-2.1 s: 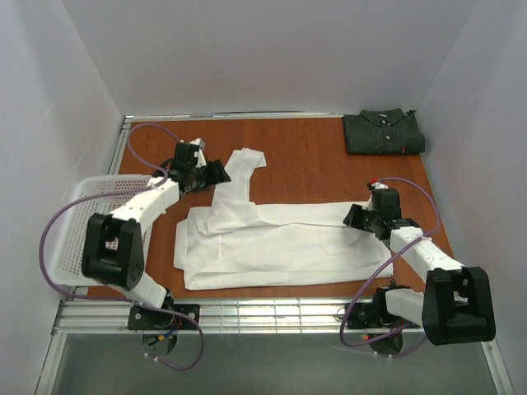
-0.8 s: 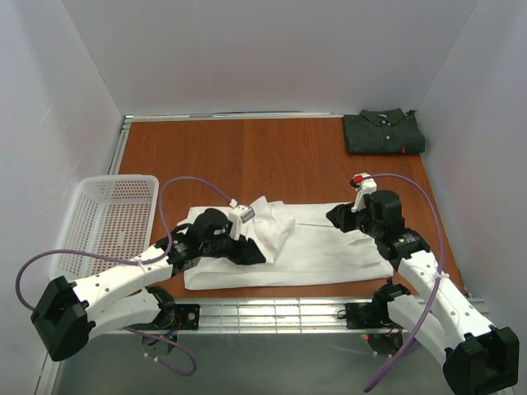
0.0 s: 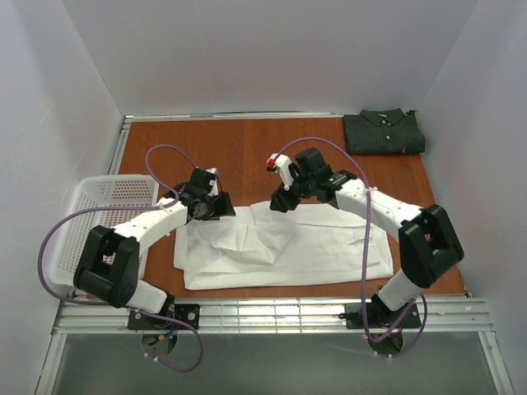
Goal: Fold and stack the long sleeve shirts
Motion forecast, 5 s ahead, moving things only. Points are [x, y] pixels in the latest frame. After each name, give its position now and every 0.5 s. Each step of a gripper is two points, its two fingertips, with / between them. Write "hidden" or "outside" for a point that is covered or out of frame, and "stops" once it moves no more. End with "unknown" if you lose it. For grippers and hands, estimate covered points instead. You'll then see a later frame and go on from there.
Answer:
white long sleeve shirt: [282, 244] [282, 244] [282, 244] [282, 244] [282, 245] [279, 236] [271, 231] [263, 227] [254, 224] [256, 222] [257, 219]
left gripper: [236, 216]/[231, 211] [233, 219]/[229, 215] [230, 222]/[226, 218] [230, 223]/[226, 219] [230, 223]/[226, 219] [223, 205]/[232, 198] [214, 198]/[226, 190] [205, 196]/[217, 185] [197, 193]/[207, 180] [205, 186]/[212, 177] [212, 178]/[216, 174]
right gripper: [278, 211]/[270, 207] [270, 211]/[264, 208] [263, 211]/[258, 209] [261, 205]/[257, 203] [262, 218]/[258, 215] [277, 254]/[272, 250] [282, 271]/[277, 268] [283, 283]/[279, 280] [285, 294]/[282, 291] [276, 253]/[273, 251] [267, 212]/[264, 210]

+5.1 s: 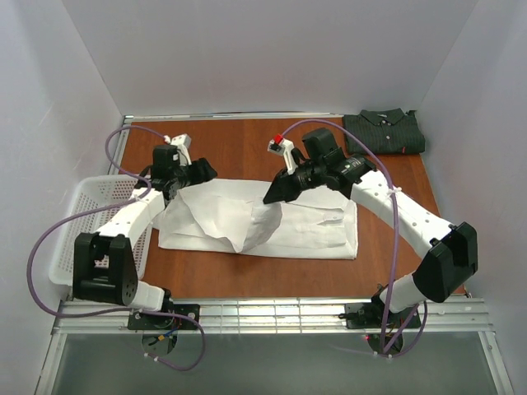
left gripper: [214, 177]/[217, 174] [235, 183]/[247, 179] [245, 183]/[259, 176] [232, 178]/[245, 171] [219, 173]/[232, 166] [208, 169]/[220, 161] [206, 165]/[215, 158] [203, 162]/[210, 156] [209, 182]/[213, 179] stops
right gripper: [265, 204]/[263, 202] [245, 268]/[241, 266] [245, 302]/[241, 300] [234, 293]/[231, 291] [224, 285]/[221, 282] [221, 272]/[218, 269] [249, 240]/[246, 238] [277, 209]/[274, 206] [309, 201]/[307, 199] [333, 200]/[331, 198] [345, 201]/[342, 199]

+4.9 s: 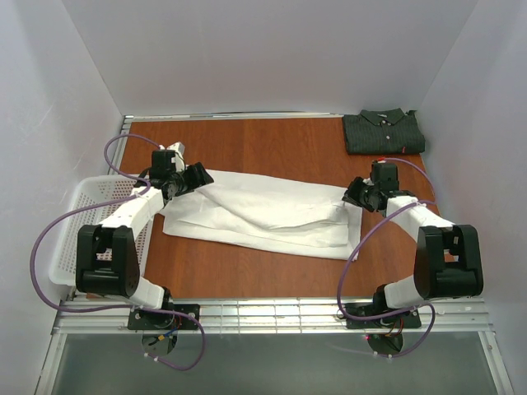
left gripper: [211, 183]/[214, 180] [210, 186]/[217, 182] [209, 189]/[219, 184] [216, 184]/[231, 175] [213, 192]/[227, 180] [214, 186]/[227, 177] [211, 186]/[221, 176] [219, 186]/[230, 178] [233, 185]/[245, 179] [249, 170]/[260, 167] [253, 163]/[264, 160]
right gripper: [344, 202]/[342, 199] [348, 200]/[342, 196] [352, 198]/[342, 193] [329, 188]/[318, 181] [323, 209]/[314, 202] [256, 189]/[249, 185] [256, 220]/[249, 216] [281, 224]/[274, 216] [307, 224]/[301, 211] [288, 260]/[283, 244] [287, 266]/[282, 250]

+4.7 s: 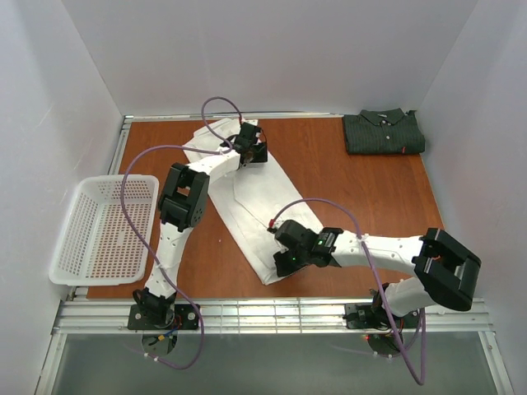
white long sleeve shirt: [255, 202] [268, 210] [270, 209] [267, 202] [267, 202] [267, 202] [266, 203] [266, 205] [265, 192] [263, 179] [263, 170]
left gripper: [256, 163]/[268, 161] [250, 162]/[261, 160] [250, 166]/[260, 164] [254, 168]/[266, 166] [235, 217]/[251, 211] [216, 267]/[236, 255] [227, 272]/[241, 264] [232, 274]/[235, 272] [232, 239]/[235, 237] [232, 205]/[235, 202] [232, 181]/[235, 179]
right gripper: [279, 276]/[274, 259] [294, 258]/[288, 243] [293, 258]/[288, 242] [282, 263]/[278, 246] [298, 266]/[291, 256] [315, 268]/[305, 265] [311, 270]/[297, 266] [306, 276]/[304, 273] [302, 237]/[300, 234] [298, 198]/[295, 195] [295, 173]/[292, 170]

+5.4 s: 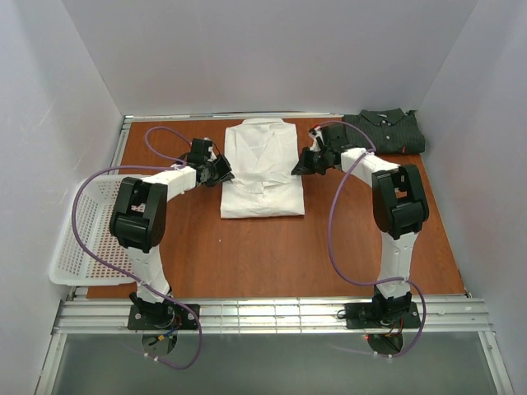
left gripper: [232, 179]/[235, 177] [223, 178]/[236, 168] [228, 178]/[243, 168] [238, 179]/[251, 171] [235, 175]/[244, 169] [228, 176]/[235, 170] [228, 174]/[235, 168] [226, 176]/[231, 170] [226, 187]/[231, 182] [226, 197]/[230, 192] [224, 198]/[229, 193]
right gripper: [294, 175]/[291, 173] [301, 165]/[290, 160] [291, 168]/[283, 165] [285, 172]/[279, 170] [287, 169]/[281, 167] [286, 171]/[280, 168] [287, 168]/[281, 164] [295, 162]/[289, 158] [290, 176]/[285, 171] [287, 188]/[282, 183] [289, 194]/[284, 189]

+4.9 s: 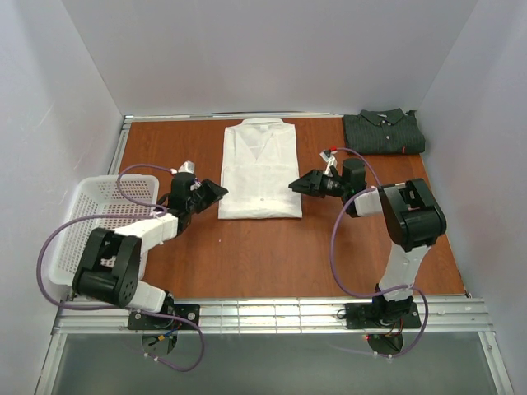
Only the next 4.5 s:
white long sleeve shirt: [260, 170] [260, 170] [262, 171] [262, 171] [262, 171] [261, 172] [261, 172] [259, 172] [252, 173] [249, 173]
left gripper: [223, 197]/[228, 192] [231, 208]/[236, 203] [232, 189]/[237, 183] [232, 174]/[238, 168] [231, 174]/[237, 171] [228, 174]/[235, 171] [228, 177]/[234, 174] [225, 179]/[231, 176] [218, 180]/[225, 176] [214, 181]/[220, 177]
right gripper: [292, 191]/[288, 186] [263, 212]/[258, 208] [279, 204]/[274, 201] [274, 201]/[270, 199] [263, 206]/[258, 204] [262, 209]/[256, 207] [258, 214]/[252, 211] [258, 216]/[252, 213] stops

